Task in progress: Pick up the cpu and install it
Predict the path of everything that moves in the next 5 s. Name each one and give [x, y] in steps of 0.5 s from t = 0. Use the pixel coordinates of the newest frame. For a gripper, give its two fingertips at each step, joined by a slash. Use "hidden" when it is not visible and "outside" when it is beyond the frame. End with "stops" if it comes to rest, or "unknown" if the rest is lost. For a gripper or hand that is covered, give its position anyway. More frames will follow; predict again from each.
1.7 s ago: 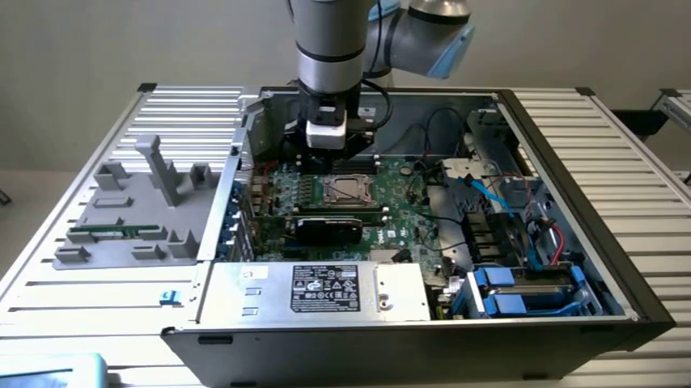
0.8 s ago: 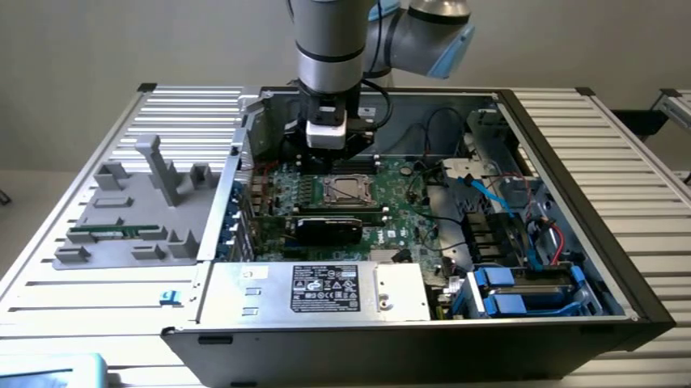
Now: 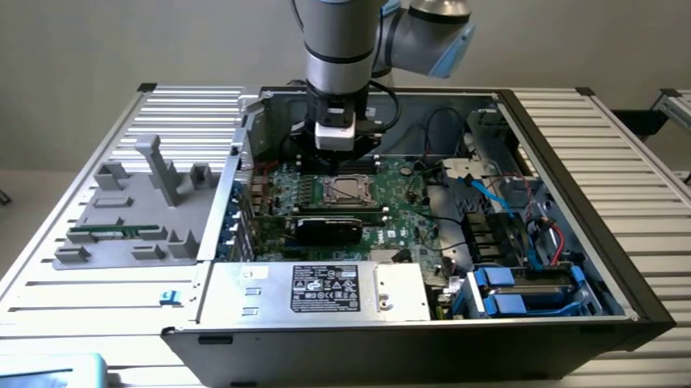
gripper: [334, 173]/[334, 173] [334, 177]/[334, 177] [329, 179]/[330, 179] [331, 180]/[331, 180] [331, 184]/[331, 184] [328, 187]/[328, 187] [324, 190]/[324, 190] [322, 194]/[322, 194] [318, 196]/[319, 196] stops

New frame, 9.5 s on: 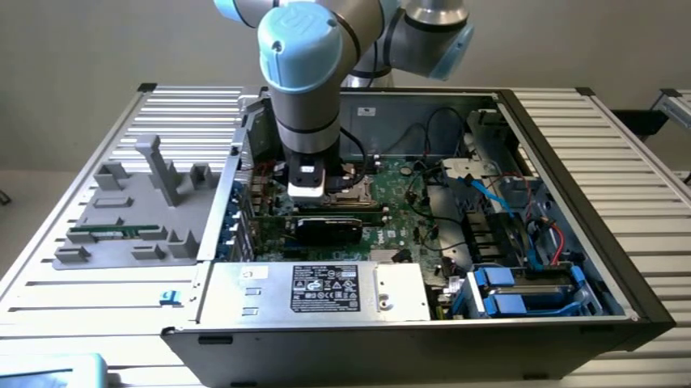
gripper: [318, 200]/[318, 200] [318, 200]/[318, 200] [318, 201]/[318, 201] [318, 201]/[318, 201] [318, 201]/[318, 201] [318, 202]/[318, 202] [318, 202]/[318, 202] [318, 194]/[318, 194] [319, 184]/[319, 184] [321, 175]/[322, 175] [322, 173]/[322, 173]

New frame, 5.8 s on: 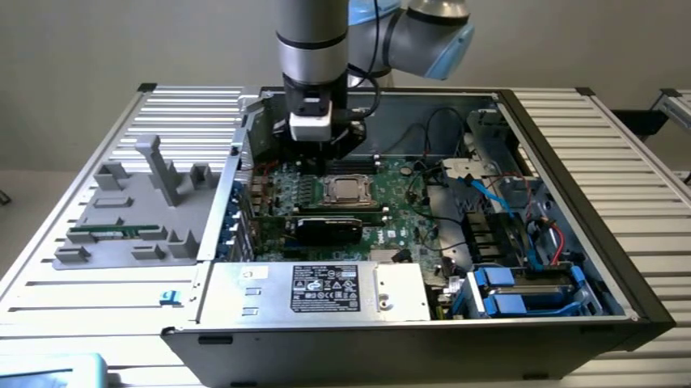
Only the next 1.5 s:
gripper: [322, 173]/[323, 173] [326, 169]/[326, 169] [337, 162]/[338, 162] [338, 162]/[339, 162]

